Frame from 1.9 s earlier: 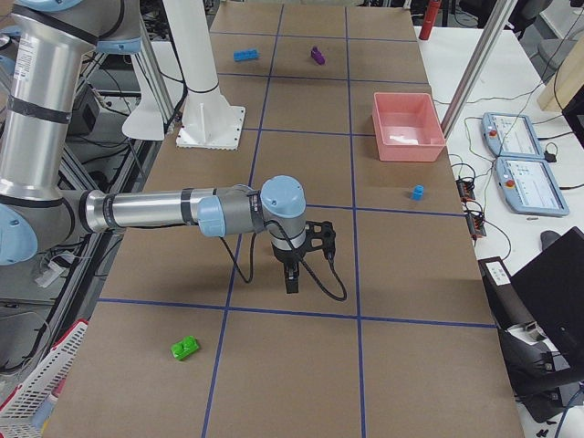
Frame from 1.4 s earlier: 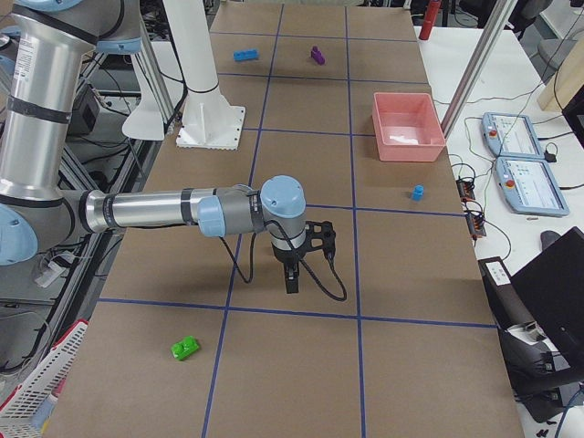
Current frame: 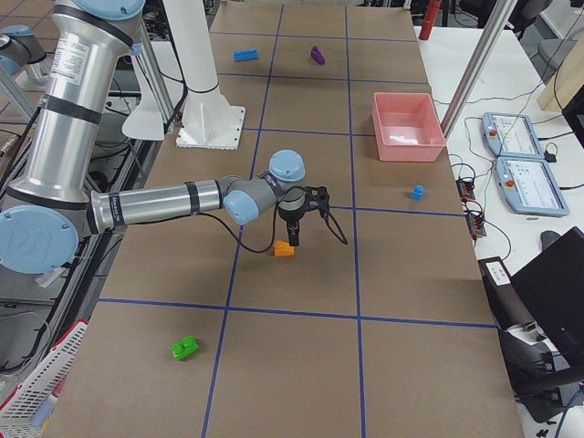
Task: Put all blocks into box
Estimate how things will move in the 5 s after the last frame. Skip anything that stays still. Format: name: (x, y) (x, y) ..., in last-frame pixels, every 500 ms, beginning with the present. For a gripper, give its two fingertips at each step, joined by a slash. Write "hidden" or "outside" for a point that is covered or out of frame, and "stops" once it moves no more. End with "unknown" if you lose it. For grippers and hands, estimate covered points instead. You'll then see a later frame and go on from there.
orange block: (284, 249) (284, 249) (284, 249) (284, 249) (284, 249) (284, 250) (285, 250) (319, 209) (357, 165) (393, 121) hidden
robot's right gripper: (293, 219)/(295, 244) (285, 230)/(286, 253) (279, 235)/(281, 258) (277, 235)/(279, 258) (276, 236)/(278, 259) (278, 239)/(280, 260) (281, 244)/(281, 252) (305, 216)/(306, 225) (349, 160)/(350, 167) (388, 117)/(389, 123) (409, 116)/(410, 122)

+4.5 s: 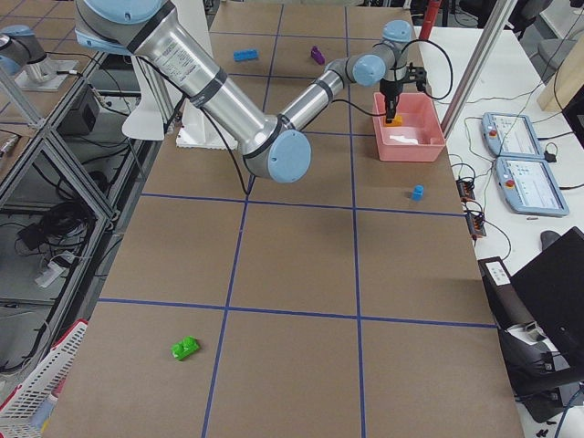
robot's left gripper: outside outside outside outside outside outside (328, 7)/(319, 12) (322, 27)/(311, 34) (320, 41)/(308, 48) (318, 47)/(308, 53) (315, 51)/(311, 53)
robot's right gripper: (387, 117)/(388, 124) (409, 116)/(409, 122) (410, 134)/(411, 140) (407, 135)/(409, 142) (409, 122)/(412, 137) (415, 99)/(418, 114) (401, 105)/(406, 121) (367, 141)/(372, 159) (352, 154)/(357, 173) stops

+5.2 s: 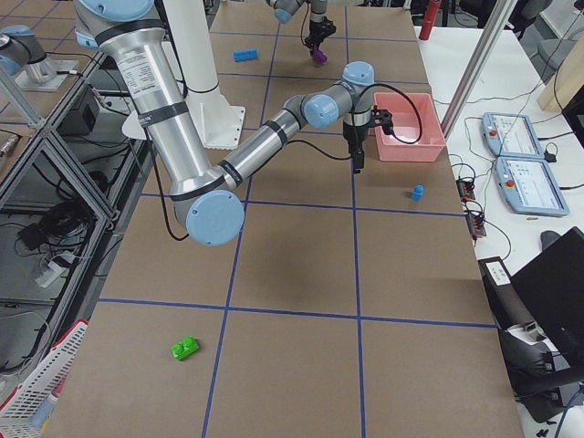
purple block: (318, 56) (331, 55) (347, 56) (372, 66) (385, 80) (386, 98) (387, 116) (388, 122) stops
robot's left gripper: (315, 50)/(311, 53) (321, 50)/(319, 53) (338, 51)/(337, 55) (362, 62)/(363, 67) (384, 77)/(385, 82) (392, 91)/(394, 96) (385, 100)/(387, 108) (385, 90)/(387, 103) (369, 64)/(368, 76) (352, 40)/(347, 50) (350, 39)/(345, 48)
robot's right gripper: (351, 154)/(356, 172) (352, 153)/(357, 172) (352, 152)/(357, 171) (353, 150)/(358, 169) (355, 151)/(361, 170) (355, 154)/(362, 172) (357, 158)/(363, 177) (366, 159)/(373, 177) (392, 164)/(399, 182) (412, 176)/(416, 194) (418, 182)/(420, 198)

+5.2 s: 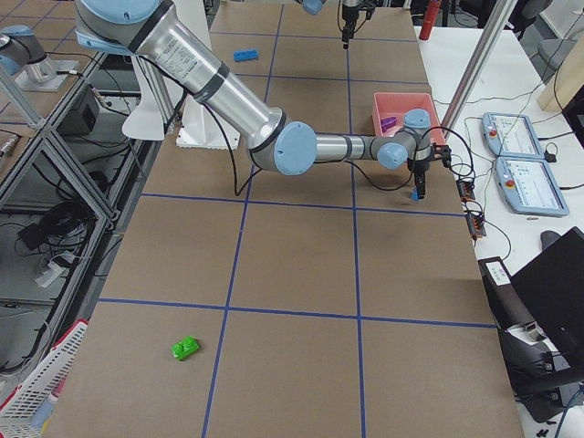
small blue block: (417, 193) (427, 174) (437, 156) (427, 140) (409, 126) (400, 130) (398, 138) stops
robot's left gripper: (350, 39)/(345, 48) (349, 39)/(344, 49) (349, 39)/(344, 49) (349, 39)/(345, 49) (349, 39)/(345, 49) (349, 39)/(344, 49) (349, 39)/(344, 48) (336, 31)/(331, 40) (320, 28)/(316, 38) (298, 41)/(294, 52) (275, 43)/(269, 54)
robot's right gripper: (417, 183)/(418, 198) (419, 188)/(419, 194) (436, 161)/(437, 168) (435, 115)/(435, 121) (408, 116)/(408, 122) (400, 120)/(399, 127) (400, 111)/(399, 125) (394, 92)/(394, 106) (366, 103)/(367, 118) (334, 128)/(336, 146) (313, 145)/(315, 164)

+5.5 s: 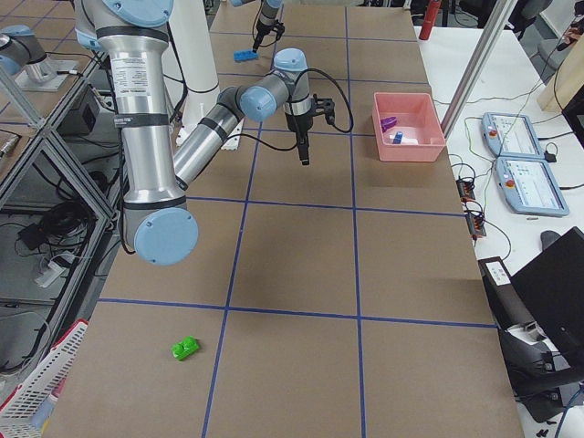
long blue block: (245, 56) (245, 56) (245, 56) (245, 56) (245, 56) (250, 53) (255, 50) (271, 46) (295, 42) (327, 50) (359, 67)
robot's left gripper: (259, 40)/(254, 51) (250, 44)/(247, 55) (245, 46)/(242, 57) (242, 50)/(240, 57) (241, 51)/(240, 55) (241, 51)/(239, 54) (247, 47)/(246, 50) (266, 46)/(265, 48) (290, 42)/(291, 43) (321, 47)/(323, 48) (356, 69)/(359, 71)
robot's right gripper: (305, 146)/(306, 164) (304, 145)/(306, 163) (305, 143)/(306, 162) (305, 142)/(307, 161) (305, 142)/(307, 161) (305, 142)/(307, 161) (306, 144)/(308, 162) (306, 147)/(309, 165) (307, 155)/(312, 173) (306, 166)/(312, 185) (301, 178)/(308, 197)

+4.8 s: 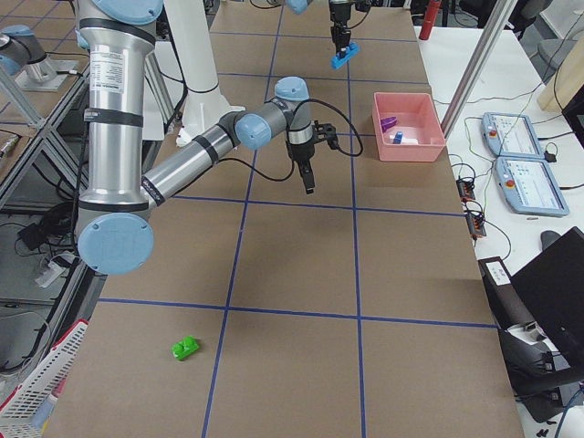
long blue block: (345, 56) (377, 81) (398, 99) (400, 107) (395, 133) stops
robot's left gripper: (339, 57)/(342, 59) (373, 84)/(377, 87) (393, 100)/(396, 103) (394, 108)/(397, 111) (390, 110)/(395, 116) (385, 104)/(393, 114) (362, 77)/(363, 88) (338, 49)/(335, 59) (335, 16)/(327, 27) (329, 0)/(319, 8) outside/(319, 7)
robot's right gripper: (303, 174)/(310, 192) (298, 181)/(305, 201) (294, 183)/(301, 204) (292, 183)/(299, 204) (293, 182)/(299, 204) (289, 189)/(296, 211) (273, 210)/(278, 234) (240, 250)/(243, 278) (218, 276)/(220, 305) (209, 288)/(216, 315) (192, 307)/(203, 333)

